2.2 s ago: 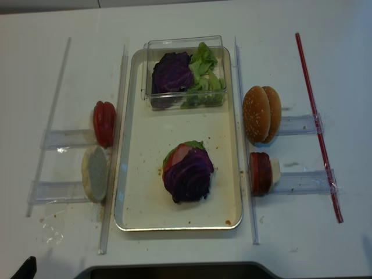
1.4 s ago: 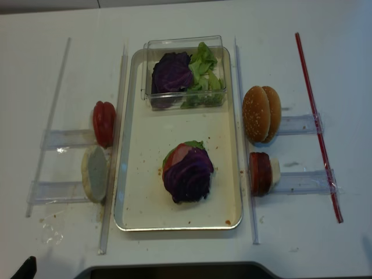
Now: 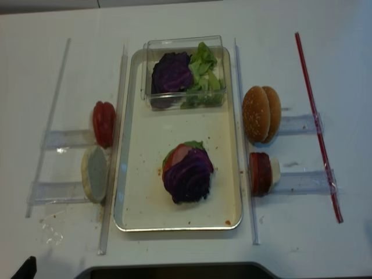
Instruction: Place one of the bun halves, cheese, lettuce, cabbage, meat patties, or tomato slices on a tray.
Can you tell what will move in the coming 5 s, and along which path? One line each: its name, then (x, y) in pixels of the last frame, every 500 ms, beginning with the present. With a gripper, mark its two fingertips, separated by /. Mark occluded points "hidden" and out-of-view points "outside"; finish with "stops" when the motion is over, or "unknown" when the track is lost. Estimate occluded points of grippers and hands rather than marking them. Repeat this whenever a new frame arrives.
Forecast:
right gripper: outside outside outside (317, 90)/(343, 92) (296, 87)/(324, 88) (282, 91)/(309, 93) (272, 86)/(297, 90) (260, 89)/(285, 90) (250, 92)/(274, 92) (249, 100)/(273, 99) (249, 106)/(271, 104)

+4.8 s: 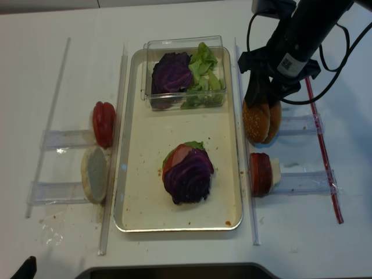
sesame bun top: (256, 114) (256, 114) (256, 115) (256, 115) (256, 115) (257, 112) (258, 102) (264, 88) (272, 73) (287, 92) (289, 136)
right gripper: (248, 105)/(271, 103) (248, 109)/(271, 106) (248, 114)/(271, 109) (249, 115)/(269, 110) (250, 115)/(269, 110) (250, 111)/(268, 107) (251, 102)/(268, 99) (256, 88)/(273, 86) (265, 72)/(281, 73) (280, 94)/(296, 95) (282, 141)/(297, 142)

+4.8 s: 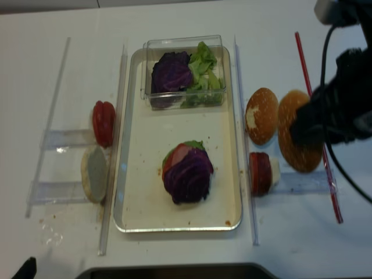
sesame bun top: (300, 131) (272, 144) (239, 148) (214, 148) (205, 143) (192, 150) (180, 156) (186, 153) (188, 155) stops
right gripper: (292, 136)/(307, 136) (267, 148)/(280, 149) (236, 148)/(247, 151) (213, 145)/(223, 150) (204, 138)/(214, 145) (191, 144)/(202, 151) (177, 150)/(190, 156) (185, 147)/(196, 154) (183, 145)/(201, 157) (183, 139)/(202, 151) (189, 140)/(206, 152)

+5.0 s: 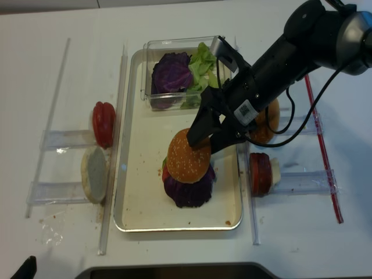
sesame bun top: (189, 156) (182, 164) stops
right gripper: (189, 140)/(206, 152) (184, 154)/(205, 161) (189, 133)/(212, 135) (197, 114)/(223, 112) (214, 100)/(244, 95) (253, 86)/(280, 85) (294, 71)/(316, 74) (327, 54)/(345, 55) (342, 59)/(345, 81) (350, 84)/(358, 74) outside

